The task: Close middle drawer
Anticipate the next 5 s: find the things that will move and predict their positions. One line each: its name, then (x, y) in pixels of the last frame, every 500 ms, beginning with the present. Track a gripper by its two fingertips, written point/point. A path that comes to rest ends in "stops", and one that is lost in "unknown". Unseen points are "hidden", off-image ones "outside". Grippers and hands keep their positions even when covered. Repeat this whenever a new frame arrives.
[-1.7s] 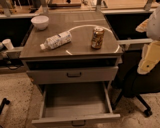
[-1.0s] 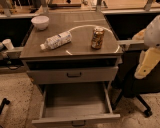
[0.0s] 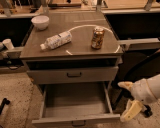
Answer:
robot gripper: (118, 84)/(122, 120) (116, 87)/(121, 123) (110, 91)/(116, 126) (105, 94)/(113, 127) (106, 95)/(116, 127) (100, 96)/(107, 127) (95, 102)/(98, 126) (93, 110)/(92, 123) (92, 118)/(92, 120) (91, 120)/(91, 123) (92, 122)/(92, 124)

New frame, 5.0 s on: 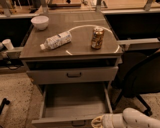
gray drawer with black handle: (76, 105) (76, 105) (76, 105) (76, 105) (76, 101) (76, 96) (76, 97) stops
robot gripper: (92, 122)/(92, 124) (91, 122)/(91, 124) (90, 121)/(90, 124) (90, 122)/(90, 124) (92, 115)/(93, 126) (93, 108)/(96, 127) (90, 111)/(92, 127) (87, 115)/(87, 123) (87, 115)/(87, 117) (87, 115)/(87, 117) (87, 114)/(87, 116)

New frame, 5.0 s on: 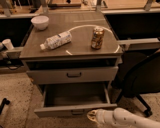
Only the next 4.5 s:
gray drawer with black handle: (76, 98) (75, 95) (75, 91) (75, 91) (75, 91) (75, 92) (75, 92) (75, 91) (75, 91) (75, 90)
robot gripper: (87, 114)/(87, 116) (89, 108)/(89, 122) (91, 102)/(92, 127) (90, 103)/(90, 127) (87, 106)/(86, 119) (88, 107)/(88, 111) (87, 105)/(87, 107) (86, 103)/(86, 105) (86, 102)/(85, 108) (86, 101)/(85, 112)

